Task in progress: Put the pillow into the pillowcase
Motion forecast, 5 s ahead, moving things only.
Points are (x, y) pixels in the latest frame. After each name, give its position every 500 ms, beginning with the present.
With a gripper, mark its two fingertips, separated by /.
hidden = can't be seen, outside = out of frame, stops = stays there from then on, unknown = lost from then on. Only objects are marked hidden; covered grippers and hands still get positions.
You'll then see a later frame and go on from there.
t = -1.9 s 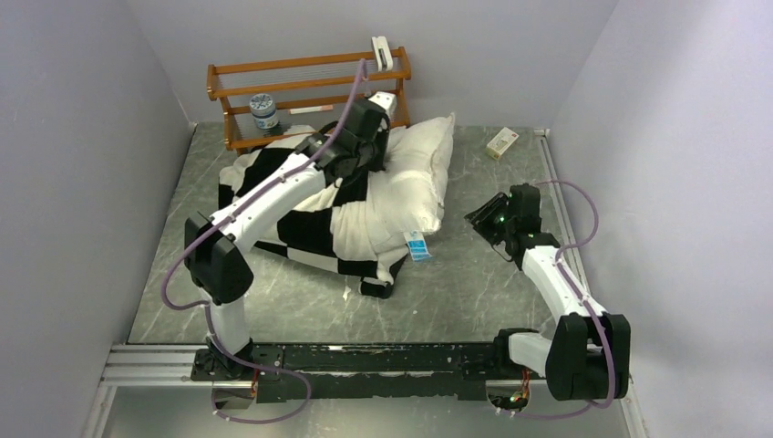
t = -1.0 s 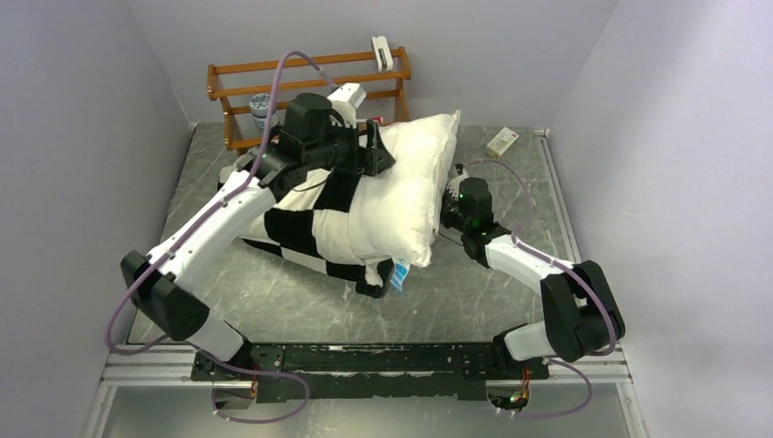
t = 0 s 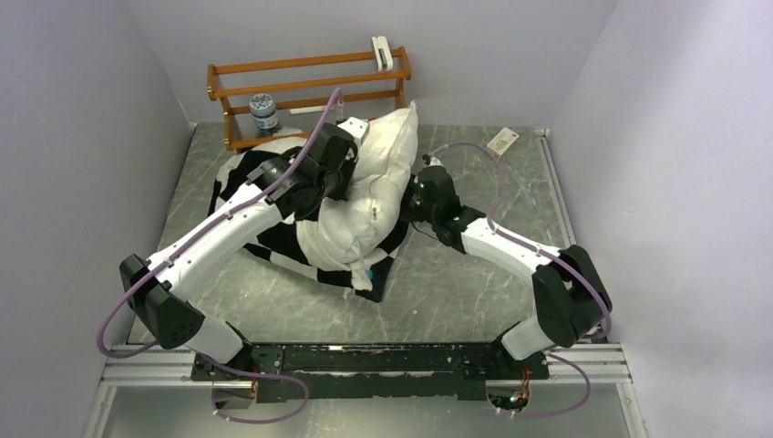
white pillow: (348, 197) (341, 191) (337, 188) (336, 188) (335, 188) (333, 191) (333, 198) stops
robot's left gripper: (342, 181)/(344, 182) (321, 151)/(321, 151) (327, 155)/(327, 155) (324, 159)/(324, 159) (319, 158)/(319, 158) (313, 163)/(313, 163) (312, 178)/(312, 178) (317, 185)/(317, 185) stops
robot's right gripper: (375, 201)/(383, 205) (382, 214)/(390, 217) (369, 211)/(380, 214) (361, 211)/(377, 216) (375, 206)/(375, 206) (382, 206)/(383, 206) (393, 213)/(393, 213) (408, 233)/(409, 233) (399, 224)/(413, 227) (392, 218)/(412, 217) (416, 179)/(416, 179)

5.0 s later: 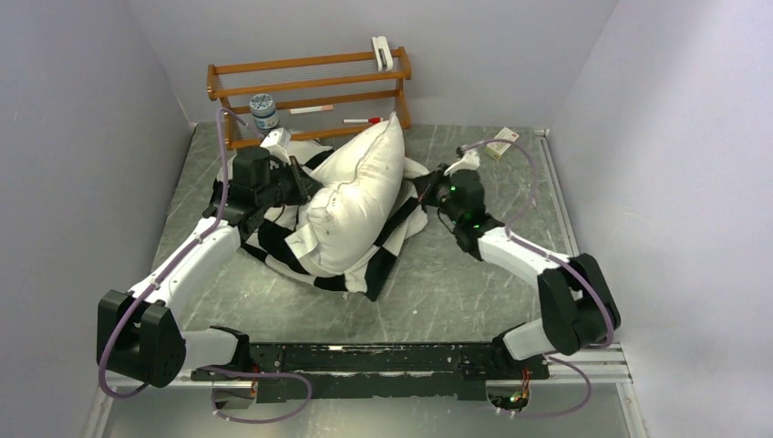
white pillow: (337, 202) (341, 209) (339, 216) (341, 219) (348, 228) (348, 229) (348, 230) (349, 230) (350, 228) (345, 221) (342, 216)
black-and-white checkered pillowcase: (312, 218) (308, 216) (296, 212) (303, 218) (308, 218) stops
robot's left gripper: (318, 186)/(318, 186) (316, 176)/(335, 177) (319, 130)/(341, 138) (367, 165)/(389, 175) (381, 208)/(381, 208) (393, 211)/(394, 212) (398, 213)/(399, 213) (377, 200)/(391, 202) (366, 207)/(393, 221) (385, 230)/(412, 252) (369, 207)/(369, 207)
robot's right gripper: (416, 180)/(416, 180) (395, 179)/(395, 179) (383, 185)/(383, 185) (381, 185)/(381, 185) (421, 196)/(421, 196) (411, 194)/(412, 194) (395, 203)/(395, 203) (397, 208)/(397, 208) (397, 197)/(397, 197) (396, 193)/(396, 193) (417, 183)/(425, 188)

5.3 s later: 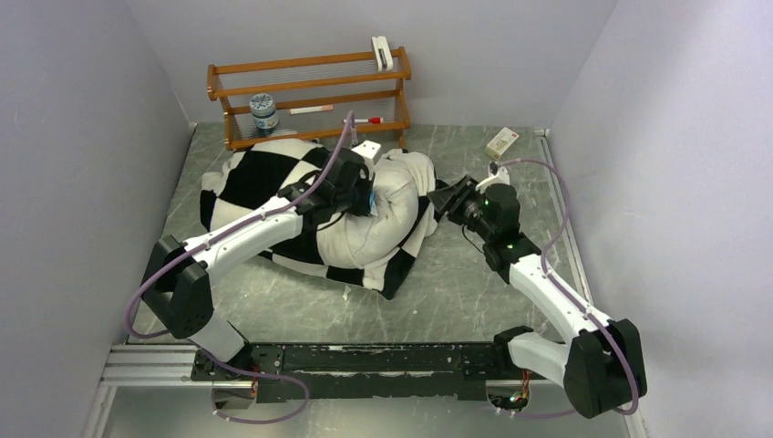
robot's left gripper: (368, 200)/(369, 200) (369, 200)/(369, 200) (369, 200)/(370, 201) (371, 197)/(372, 197) (386, 211)/(386, 211) (386, 208)/(401, 209) (400, 207)/(404, 208) (406, 241)/(406, 241) (409, 247)/(409, 247) (412, 245)/(413, 245) (412, 247)/(423, 248)
robot's right gripper: (430, 194)/(438, 198) (406, 232)/(412, 237) (399, 231)/(405, 235) (402, 222)/(402, 222) (398, 222)/(398, 222) (407, 232)/(407, 232) (405, 229)/(405, 229) (418, 242)/(418, 243) (415, 250)/(415, 250) (421, 249)/(422, 249) (443, 208)/(451, 211)

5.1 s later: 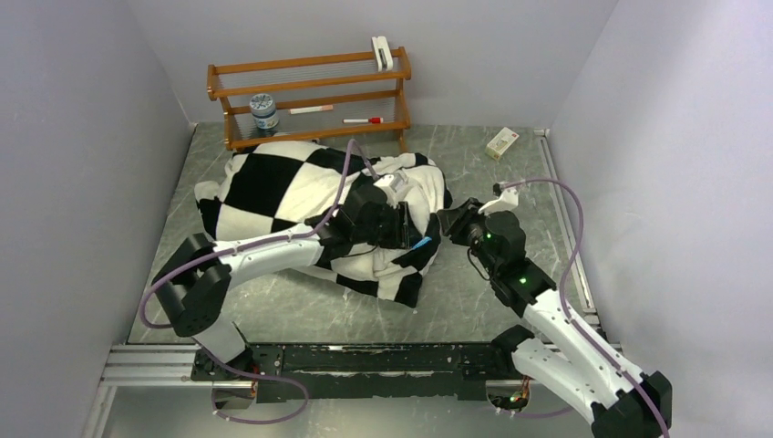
robot's left gripper: (412, 239)/(423, 240) (409, 221)/(412, 222) (409, 227)/(411, 228) (412, 229)/(414, 229) (390, 213)/(401, 214) (403, 216)/(403, 216) (412, 220)/(412, 220) (380, 206)/(390, 206) (386, 216)/(397, 218) (396, 197)/(396, 197) (408, 204)/(408, 204)
robot's right gripper: (440, 211)/(448, 213) (430, 220)/(438, 222) (433, 222)/(434, 222) (420, 213)/(420, 214) (421, 208)/(421, 208) (412, 200)/(412, 200) (416, 201)/(416, 201) (405, 203)/(408, 205) (408, 187)/(415, 190) (426, 211)/(441, 217) (430, 206)/(440, 209)

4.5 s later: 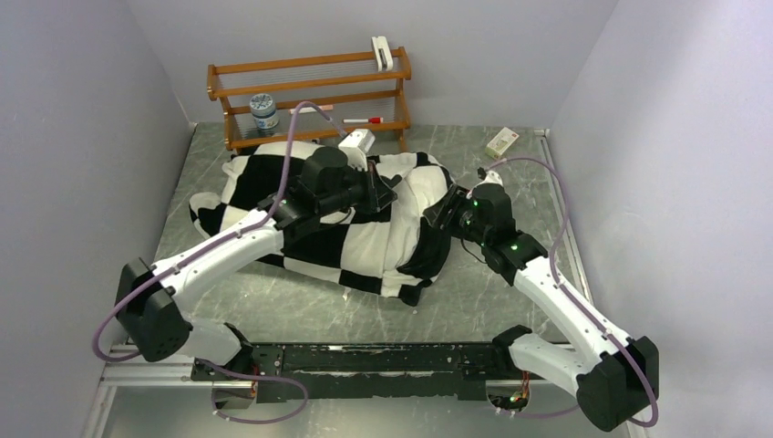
robot's left gripper: (397, 196)/(397, 196) (408, 204)/(408, 204) (407, 202)/(407, 202) (408, 202)/(408, 202) (408, 202)/(408, 202) (408, 202)/(408, 202) (398, 228)/(398, 228) stops
robot's right gripper: (426, 211)/(440, 217) (431, 206)/(440, 209) (439, 199)/(444, 200) (425, 200)/(429, 201) (429, 201)/(434, 201) (436, 208)/(441, 208) (411, 193)/(411, 193) (410, 193)/(411, 194) (418, 224)/(427, 226) (426, 240)/(434, 242) (417, 228)/(417, 228)

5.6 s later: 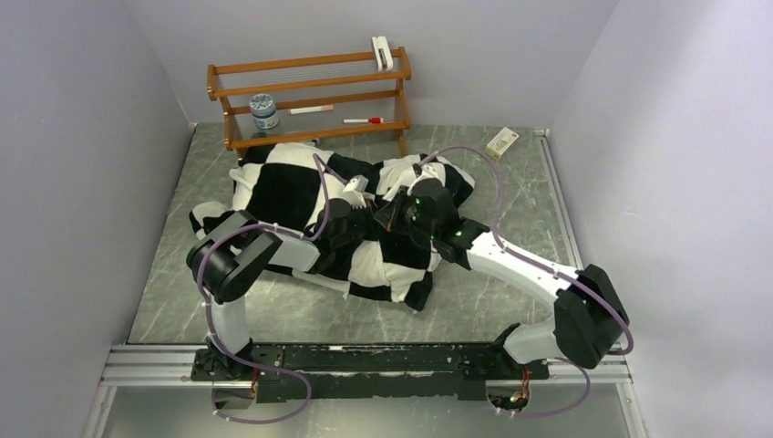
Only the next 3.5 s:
robot's left gripper: (401, 228)/(401, 228) (393, 226)/(393, 226) (385, 215)/(385, 215) (404, 220)/(404, 220) (399, 212)/(399, 212) (406, 201)/(421, 208) (414, 214)/(431, 229) (430, 244)/(442, 259)
robot's right gripper: (374, 216)/(374, 216) (379, 221)/(379, 221) (395, 221)/(395, 221) (367, 212)/(367, 212) (368, 222)/(369, 222) (420, 194)/(443, 206) (460, 187)/(476, 203) (453, 188)/(463, 203)

